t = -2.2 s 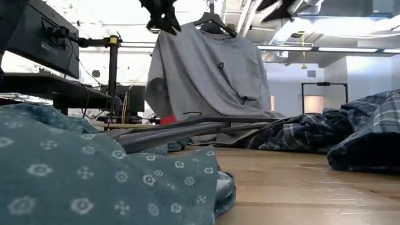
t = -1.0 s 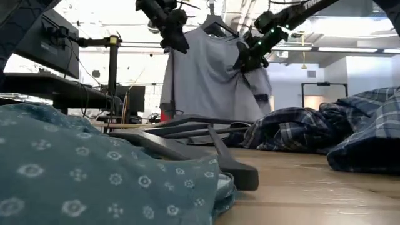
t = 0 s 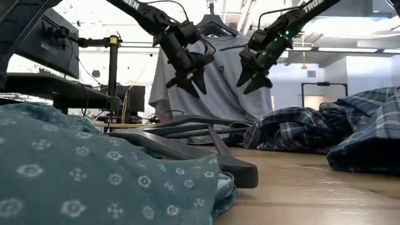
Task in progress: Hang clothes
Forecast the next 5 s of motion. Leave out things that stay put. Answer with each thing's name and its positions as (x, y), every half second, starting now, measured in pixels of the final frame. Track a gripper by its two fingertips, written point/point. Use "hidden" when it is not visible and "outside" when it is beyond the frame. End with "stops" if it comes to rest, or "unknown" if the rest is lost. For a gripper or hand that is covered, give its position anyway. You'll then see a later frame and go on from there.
black clothes hanger: (191, 153) (154, 127) (117, 102) (88, 81) (88, 81) (88, 82) (87, 84) (83, 86) (81, 89) (77, 92) (76, 92)
black clothes hanger: (200, 127) (194, 130) (189, 134) (184, 136) stops
gray T-shirt on a hanger: (212, 81) (215, 82) (217, 83) (218, 84) (216, 81) (209, 81) (207, 81) (226, 81) (220, 84) (201, 81) (207, 82)
left gripper: (199, 98)/(206, 94) (201, 113)/(209, 109) (203, 127)/(212, 124) (204, 139)/(214, 136) (204, 139)/(214, 136) (204, 139)/(214, 136) (205, 139)/(214, 136) (206, 139)/(214, 137) (205, 139)/(214, 137) (193, 101)/(201, 98) (168, 75)/(175, 72)
right gripper: (236, 87)/(244, 94) (239, 81)/(243, 92) (242, 76)/(242, 91) (244, 72)/(242, 89) (244, 77)/(250, 85) (227, 95)/(233, 102) (223, 110)/(231, 116) (236, 69)/(237, 85) (240, 58)/(236, 79) (242, 31)/(244, 41) (250, 30)/(254, 41)

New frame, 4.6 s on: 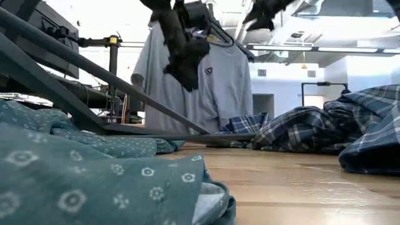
blue plaid shirt: (331, 129) (331, 129) (329, 129) (318, 129) (314, 129) stops
black clothes hanger: (76, 92) (76, 92) (76, 94) (73, 103) (84, 122) (88, 126) (88, 124) (89, 126) (94, 100) (194, 52) (224, 84)
black clothes hanger: (183, 137) (183, 137) (180, 137) (167, 135) (163, 134) stops
gray T-shirt on a hanger: (197, 80) (209, 83) (219, 81) (212, 82) stops
left gripper: (190, 92)/(198, 89) (162, 71)/(169, 68) (149, 91)/(155, 86) (148, 91)/(153, 86) (147, 88)/(153, 83) (136, 93)/(143, 88) (111, 75)/(119, 69) (94, 61)/(101, 55) (103, 57)/(109, 51) (126, 51)/(132, 44) (147, 68)/(153, 62)
right gripper: (242, 24)/(246, 31) (252, 32)/(256, 43) (227, 109)/(236, 116) (181, 112)/(194, 122) (209, 84)/(214, 95) (222, 94)/(224, 97) (195, 113)/(203, 116) (174, 130)/(183, 134) (177, 117)/(181, 119) (236, 57)/(239, 58) (259, 82)/(261, 84)

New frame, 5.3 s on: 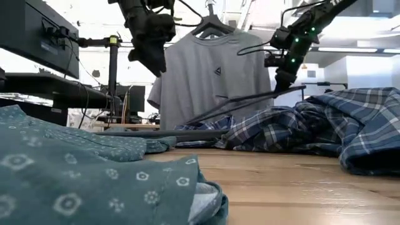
blue plaid shirt: (314, 129) (314, 129) (314, 129) (314, 129) (314, 129) (314, 129) (313, 129) (310, 129) (305, 128) (300, 127) (297, 126)
black clothes hanger: (242, 103) (239, 102) (236, 102) (233, 101) (236, 105) (237, 106) (236, 105) (236, 104) (233, 104) (230, 104) (228, 104)
black clothes hanger: (162, 134) (162, 134) (162, 134) (162, 134) (162, 134) (162, 134) (162, 134) (162, 134) (157, 133) (153, 132) (150, 131)
left gripper: (159, 77)/(166, 72) (165, 77)/(172, 72) (171, 77)/(178, 72) (177, 76)/(184, 72) (179, 110)/(183, 108) (184, 122)/(187, 119) (180, 123)/(184, 121) (173, 122)/(178, 120) (169, 116)/(173, 114) (166, 110)/(169, 108) (163, 110)/(166, 108)
right gripper: (273, 97)/(275, 99) (271, 97)/(273, 99) (269, 97)/(272, 98) (267, 97)/(270, 98) (272, 100)/(274, 101) (272, 100)/(275, 102) (270, 99)/(273, 100) (269, 97)/(271, 98) (264, 96)/(267, 97) (260, 95)/(263, 96) (257, 94)/(260, 95)

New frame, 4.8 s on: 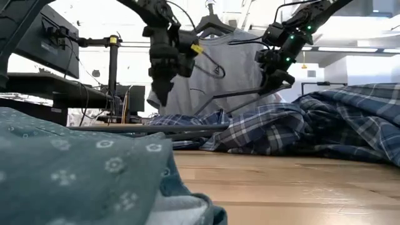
blue plaid shirt: (297, 126) (297, 126) (294, 126) (278, 126) (262, 125) (254, 127) (251, 129) (250, 131) (249, 133) (243, 136) (232, 132)
black clothes hanger: (229, 104) (227, 103) (224, 101) (216, 92) (207, 84) (199, 80) (192, 80) (189, 80) (187, 79) (184, 75) (178, 66)
black clothes hanger: (150, 131) (150, 131) (149, 128) (143, 112) (137, 97) (128, 93) (118, 98) (112, 104) (109, 109) (105, 108) (98, 100)
left gripper: (164, 107)/(166, 105) (162, 114)/(165, 113) (162, 115)/(166, 114) (172, 91)/(175, 90) (181, 67)/(184, 66) (171, 53)/(176, 51) (149, 46)/(156, 43) (141, 62)/(150, 58) (138, 79)/(148, 73) (140, 74)/(149, 70) (142, 57)/(151, 54)
right gripper: (258, 94)/(260, 95) (257, 93)/(260, 95) (255, 92)/(257, 93) (244, 88)/(246, 89) (233, 83)/(235, 85) (224, 82)/(227, 84) (218, 82)/(220, 84) (215, 82)/(217, 84) (213, 81)/(216, 83) (210, 76)/(212, 78) (208, 70)/(210, 72)

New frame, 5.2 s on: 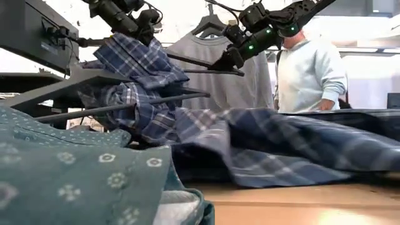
blue plaid shirt: (226, 128) (216, 125) (209, 121) (208, 117) (208, 116) (207, 116) (205, 117) (202, 119) (194, 117) (169, 107) (158, 106)
black clothes hanger: (175, 61) (176, 55) (176, 39) (178, 19) (183, 12) (185, 10) (174, 28) (162, 45) (153, 58) (153, 51) (152, 50)
black clothes hanger: (94, 95) (88, 94) (84, 92) (91, 88) (94, 86) (95, 85) (83, 90) (72, 95) (62, 95) (58, 80) (52, 79)
left gripper: (144, 47)/(152, 44) (150, 43)/(156, 39) (145, 25)/(151, 21) (146, 9)/(151, 5) outside outside outside outside (132, 40)/(137, 36) (138, 30)/(143, 26) (140, 31)/(144, 27)
right gripper: (208, 67)/(209, 69) (204, 63)/(206, 65) (224, 61)/(228, 69) (191, 81)/(193, 88) (179, 70)/(181, 77) (172, 63)/(174, 70) (180, 71)/(182, 77) (188, 80)/(190, 83) (195, 86)/(196, 88) (195, 83)/(197, 86) (195, 83)/(196, 85)

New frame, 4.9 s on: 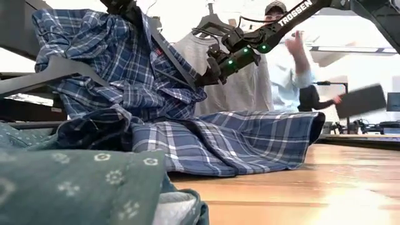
blue plaid shirt: (159, 105) (156, 108) (156, 95) (157, 81) (162, 74) (173, 72) (194, 76) (205, 80) (205, 81) (205, 83) (210, 80)
black clothes hanger: (153, 49) (150, 53) (155, 30) (160, 4) hidden hidden hidden hidden hidden (181, 1) (196, 4)
black clothes hanger: (53, 78) (50, 85) (73, 100) (83, 99) (85, 101) (89, 109) (93, 125) (94, 134) (94, 134) (94, 134) (114, 134)
left gripper: (140, 29)/(144, 25) (138, 39)/(143, 35) (150, 35)/(155, 31) (156, 10)/(161, 6) outside outside outside outside outside outside outside
right gripper: (194, 83)/(196, 85) (198, 83)/(199, 85) (191, 50)/(193, 53) (197, 27)/(199, 29) outside outside outside outside outside outside outside

